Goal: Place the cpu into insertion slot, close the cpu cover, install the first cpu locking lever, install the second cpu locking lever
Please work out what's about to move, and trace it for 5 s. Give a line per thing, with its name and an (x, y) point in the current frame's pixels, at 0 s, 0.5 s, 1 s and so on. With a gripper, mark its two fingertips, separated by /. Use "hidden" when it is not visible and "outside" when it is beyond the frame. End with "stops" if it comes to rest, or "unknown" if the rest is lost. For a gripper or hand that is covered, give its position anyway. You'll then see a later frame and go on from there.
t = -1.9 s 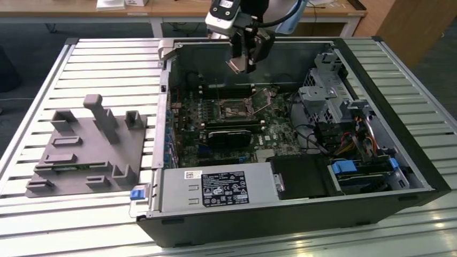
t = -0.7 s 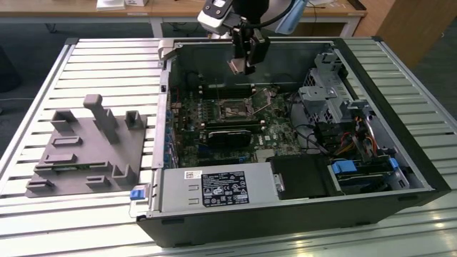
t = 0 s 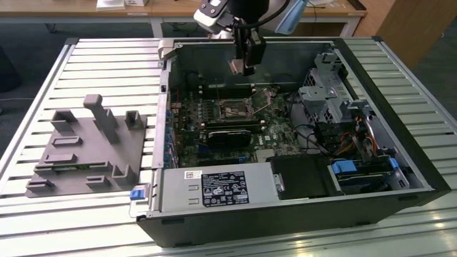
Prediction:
silver square CPU: (241, 66) (241, 66) (242, 67) (242, 68) (242, 69) (242, 70) (242, 72) (242, 74) (242, 76) (241, 78) (241, 80)
gripper: (247, 81)/(241, 67) (247, 82)/(242, 68) (246, 82)/(243, 68) (246, 83)/(243, 69) (246, 84)/(243, 70) (245, 86)/(243, 72) (245, 87)/(243, 73) (245, 89)/(243, 75) (245, 91)/(242, 77) stops

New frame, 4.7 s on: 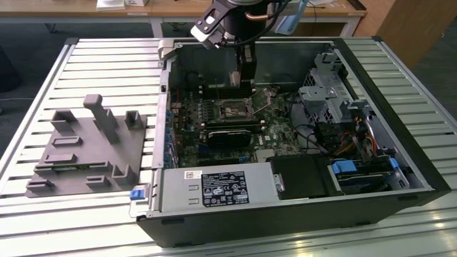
silver square CPU: (241, 79) (241, 80) (241, 82) (240, 84) (240, 86) stops
gripper: (244, 93)/(242, 79) (244, 95)/(242, 81) (244, 97)/(242, 83) (243, 99)/(241, 85) (243, 100)/(241, 86) stops

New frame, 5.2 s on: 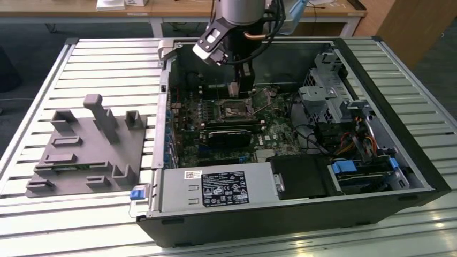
silver square CPU: (239, 89) (239, 90) (239, 91) (239, 92) (239, 94) (239, 96) (239, 97) stops
gripper: (242, 102)/(240, 89) (242, 103)/(239, 89) (242, 103)/(239, 90) (242, 104)/(239, 91) (242, 107)/(239, 94) (242, 108)/(239, 95) (243, 110)/(240, 97) (243, 110)/(240, 97) stops

